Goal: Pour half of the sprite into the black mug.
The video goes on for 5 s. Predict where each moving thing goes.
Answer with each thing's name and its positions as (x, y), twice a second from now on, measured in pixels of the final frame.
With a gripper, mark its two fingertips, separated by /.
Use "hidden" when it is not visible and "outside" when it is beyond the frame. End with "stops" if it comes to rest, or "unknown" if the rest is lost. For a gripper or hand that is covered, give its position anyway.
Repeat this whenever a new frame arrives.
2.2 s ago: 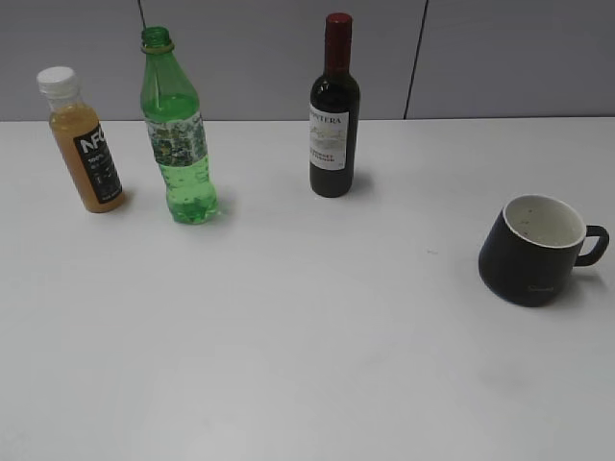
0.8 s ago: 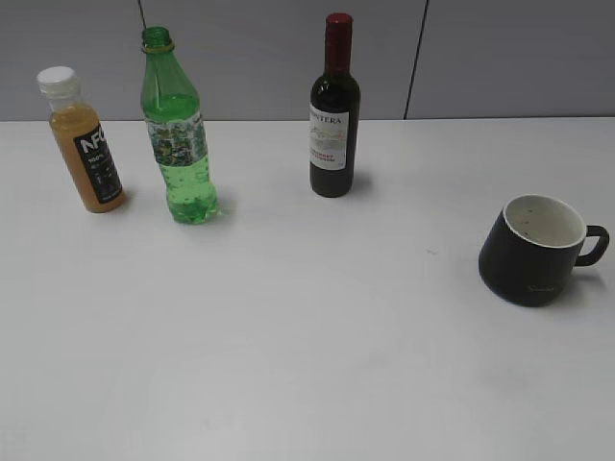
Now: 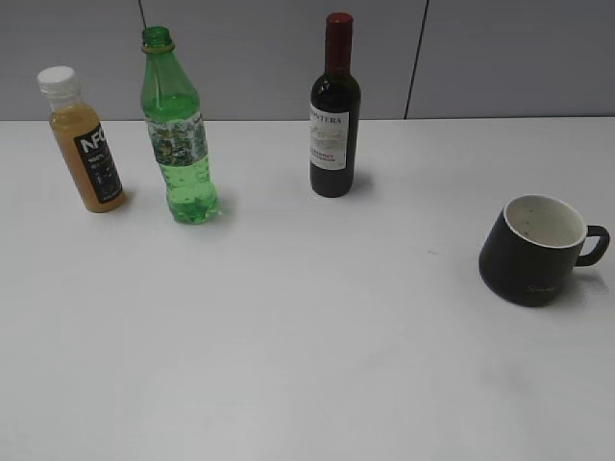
robot's right gripper: outside outside outside outside (612, 265)/outside outside outside outside (613, 255)/outside (605, 254)/outside (599, 250)/outside

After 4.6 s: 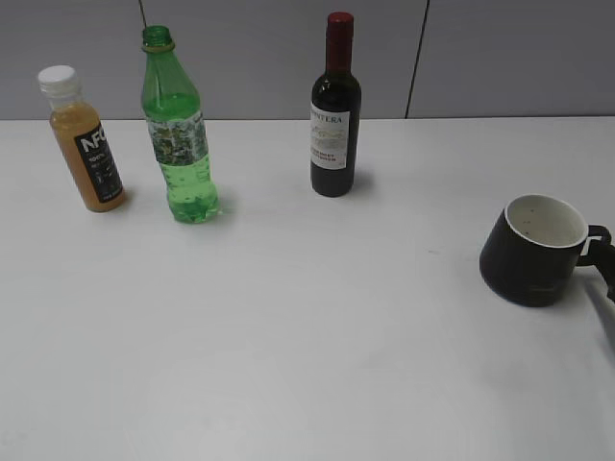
black mug: (536, 251) (536, 251) (536, 251) (536, 251) (535, 251) (532, 250) (527, 250) (530, 253) (492, 246) (426, 234) (343, 230)
robot's right gripper: (603, 250)/outside (598, 249)/outside (594, 251)/outside (587, 243)/outside (577, 243)/outside (563, 236)/(604, 227) (573, 231)/(577, 230) (570, 231)/(572, 231) (557, 204)/(560, 203) (454, 184)/(455, 183) (356, 174)/(358, 172)

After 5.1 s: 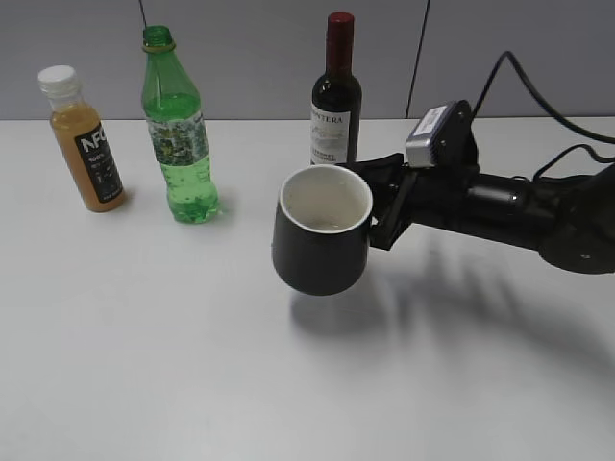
black mug: (323, 229) (265, 261) (246, 272) stops
robot's right gripper: (333, 177)/(334, 175) (272, 205)/(274, 203) (250, 213)/(251, 211) (260, 225)/(261, 223) (254, 224)/(265, 210) (308, 206)/(320, 192) (398, 158)/(435, 134) (512, 115)/(568, 107) (564, 122)/outside outside outside

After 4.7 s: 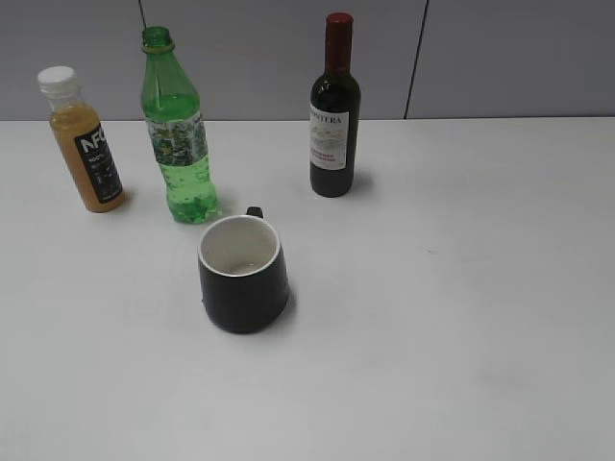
robot's left gripper: outside outside outside outside outside outside outside outside outside outside (16, 76)/(81, 96)

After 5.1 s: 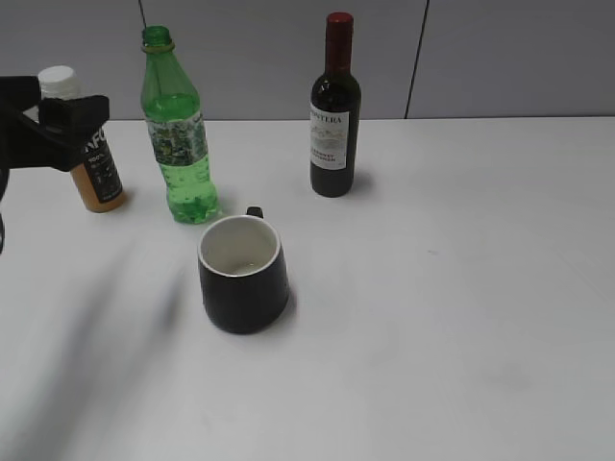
green sprite bottle: (177, 131) (177, 131) (177, 131) (178, 128) (180, 123) (178, 119) (173, 116) (154, 112) (108, 126) (79, 163) (71, 173)
robot's left gripper: (35, 86)/(97, 105) (101, 123)/(158, 144) (125, 128)/(179, 147) (151, 129)/(200, 146) (167, 121)/(213, 136) (177, 124)/(214, 134) (181, 124)/(210, 132) (159, 114)/(191, 122) (108, 136)/(148, 145) (72, 167)/(118, 184) (53, 165)/(96, 194)

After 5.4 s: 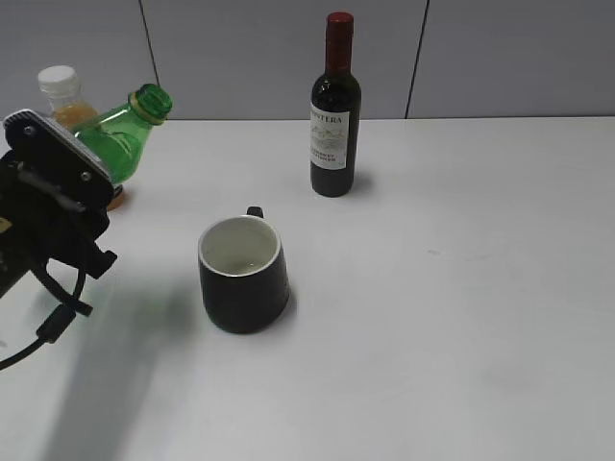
green sprite bottle: (77, 176) (88, 176) (96, 184) (94, 179) (92, 171) (90, 167) (90, 164) (89, 161) stops
robot's left gripper: (58, 163)/(97, 196) (62, 150)/(92, 189) (66, 151)/(90, 193) (55, 141)/(77, 184) (52, 132)/(69, 176) (53, 129)/(65, 173) (50, 125)/(62, 169) (47, 122)/(60, 166) stops

